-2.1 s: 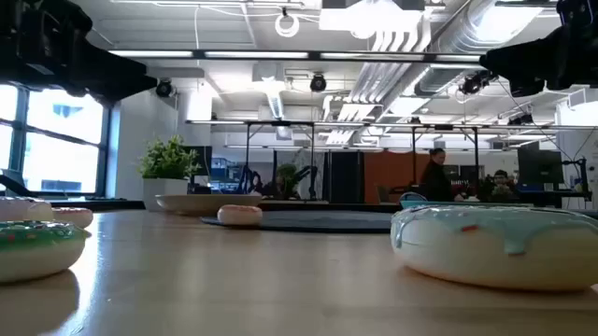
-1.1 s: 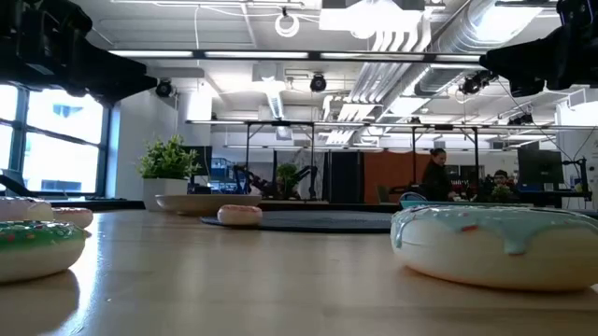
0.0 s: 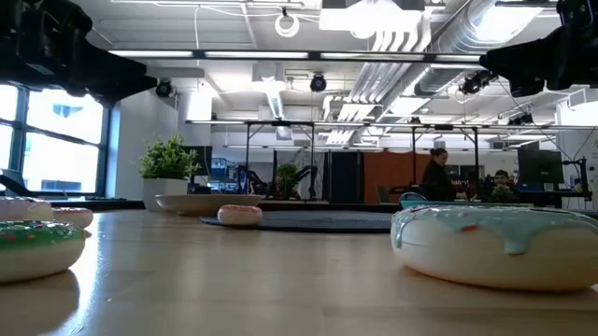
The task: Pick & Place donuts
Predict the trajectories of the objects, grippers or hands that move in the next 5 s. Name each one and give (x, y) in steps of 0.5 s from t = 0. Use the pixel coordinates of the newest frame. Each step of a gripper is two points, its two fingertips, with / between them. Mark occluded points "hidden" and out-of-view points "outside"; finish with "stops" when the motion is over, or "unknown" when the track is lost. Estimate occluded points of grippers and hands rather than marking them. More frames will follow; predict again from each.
pink frosted donut: (67, 219) (67, 219) (67, 219) (67, 219) (67, 219) (67, 219) (67, 219) (71, 219) (89, 220) (93, 221) (131, 198)
robot's left gripper: (157, 82)/(146, 71) (157, 82)/(146, 71) (157, 81)/(147, 73) (157, 75)/(147, 80) (155, 85)/(144, 62) (145, 100)/(132, 71) (88, 151)/(78, 141) (61, 217)/(48, 216) (101, 201)/(96, 194) (101, 213)/(99, 209) (115, 214)/(115, 213)
robot's right gripper: (487, 57)/(481, 60) (487, 57)/(481, 60) (487, 57)/(481, 60) (487, 57)/(481, 60) (486, 57)/(480, 61) (482, 38)/(478, 44) (476, 46)/(475, 50) (476, 45)/(475, 49) (474, 57)/(473, 60) (473, 67)/(472, 70) (473, 68)/(472, 71)

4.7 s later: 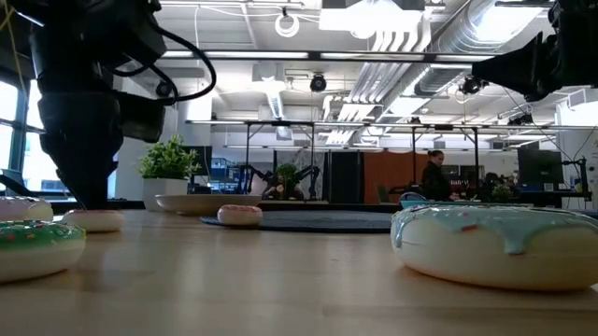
pink frosted donut: (93, 221) (157, 182) (201, 169) hidden hidden hidden hidden hidden hidden hidden hidden
pink drizzled donut: (240, 216) (240, 216) (240, 216) (240, 216) (240, 216) (240, 216) (241, 216) (249, 200) (255, 158) (245, 187) (245, 189)
robot's left gripper: (101, 222)/(100, 217) (160, 182)/(160, 182) (218, 147)/(218, 147) (213, 187)/(215, 187) (223, 169)/(233, 167) (253, 146)/(254, 139) (241, 212)/(242, 213) (251, 206)/(252, 207) (253, 159)/(255, 159) (239, 190)/(243, 191) (238, 184)/(246, 188)
robot's right gripper: (473, 68)/(472, 71) (473, 67)/(472, 70) (475, 53)/(473, 58) (475, 54)/(473, 59) (475, 50)/(472, 55) (460, 68)/(456, 72) (458, 79)/(454, 83) (457, 79)/(454, 83) (457, 79)/(453, 82) (455, 81)/(452, 84) (425, 64)/(425, 67)

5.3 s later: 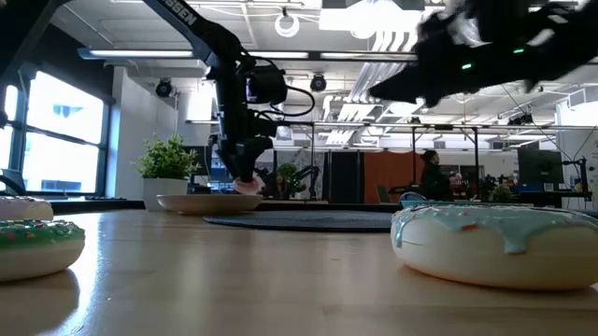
pink drizzled donut: (247, 186) (235, 177) (225, 171) hidden hidden hidden hidden hidden hidden hidden hidden
robot's left gripper: (239, 181)/(247, 185) (236, 167)/(243, 169) (226, 167)/(228, 170) (238, 165)/(235, 168) (236, 163)/(235, 163) (247, 155)/(240, 146) (214, 138)/(199, 130) (202, 138)/(191, 130) (208, 135)/(197, 125) (163, 139)/(147, 136) (168, 100)/(166, 101)
robot's right gripper: (365, 93)/(367, 95) (270, 141)/(275, 141) (230, 151)/(234, 152) (237, 163)/(240, 163) (243, 146)/(247, 147) (358, 79)/(358, 80) (489, 113)/(483, 117) (528, 159)/(515, 163) (547, 212)/(528, 213) (527, 208)/(522, 209) (275, 93)/(276, 94)

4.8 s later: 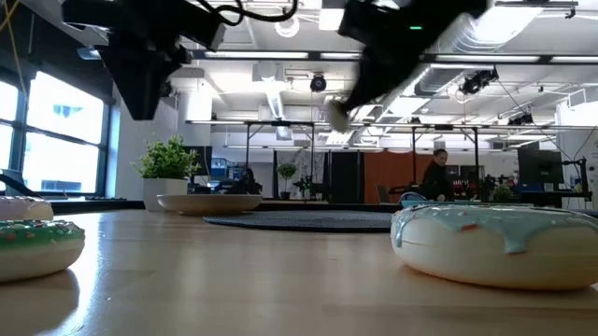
yellow donut: (337, 116) (242, 137) (240, 146) (237, 155) (236, 166) (237, 185) hidden hidden hidden hidden hidden
robot's left gripper: (148, 117)/(140, 118) (185, 97)/(185, 97) (219, 158)/(219, 158) (217, 167)/(217, 167) (233, 155)/(233, 155) (219, 163)/(219, 163) (217, 156)/(217, 156) (198, 96)/(198, 96) (145, 112)/(126, 88) (68, 177)/outside (42, 251)/outside
robot's right gripper: (332, 120)/(332, 120) (241, 137)/(241, 137) (226, 159)/(226, 159) (234, 160)/(235, 160) (230, 153)/(230, 154) (230, 158)/(233, 162) (262, 146)/(265, 150) (349, 114)/(345, 119) (425, 74)/(413, 85) (424, 71)/(410, 82) (407, 71)/(395, 80)

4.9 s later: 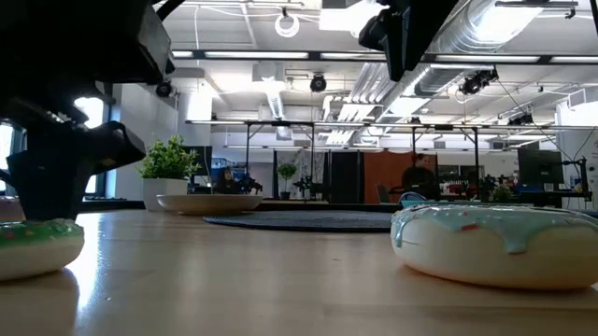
green sprinkled donut: (15, 250) (67, 241) (227, 196) (208, 188) (192, 182) hidden hidden hidden hidden hidden hidden
robot's left gripper: (43, 249)/outside (86, 229)/(84, 229) (224, 188)/(224, 188) (211, 171)/(211, 171) (187, 179)/(187, 179) (179, 196)/(180, 196) (179, 186)/(185, 189) (230, 157)/(236, 155) (267, 138)/(271, 134) stops
robot's right gripper: (410, 71)/(398, 81) (403, 70)/(390, 79) (410, 73)/(396, 82) (417, 88)/(405, 95) (404, 95)/(395, 101) (400, 95)/(391, 101) (443, 85)/(431, 95) (572, 54)/(537, 76) outside outside outside

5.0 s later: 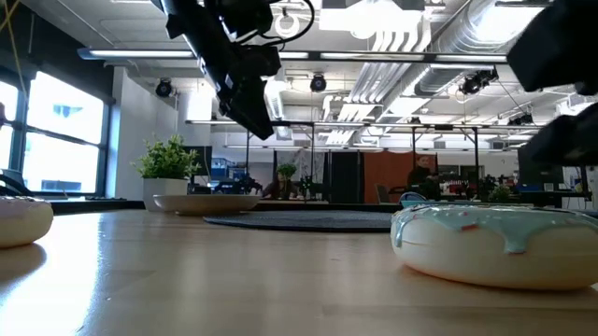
pale green donut: hidden hidden hidden (310, 124) (234, 137) (200, 165) hidden hidden hidden hidden hidden
robot's left gripper: (266, 138)/(271, 134) (266, 138)/(271, 135) (259, 110)/(266, 105) (243, 44)/(250, 37) (242, 27)/(249, 23) (242, 27)/(249, 23) (243, 27)/(250, 22) (246, 26)/(252, 18) (251, 22)/(256, 12) (245, 32)/(250, 19) (251, 78)/(253, 66)
robot's right gripper: outside outside outside (322, 121)/(322, 121) (244, 134)/(244, 134) (211, 159)/(211, 159) (217, 163)/(223, 165) (216, 139)/(224, 143) (364, 58)/(365, 62) (537, 90)/(530, 93) outside

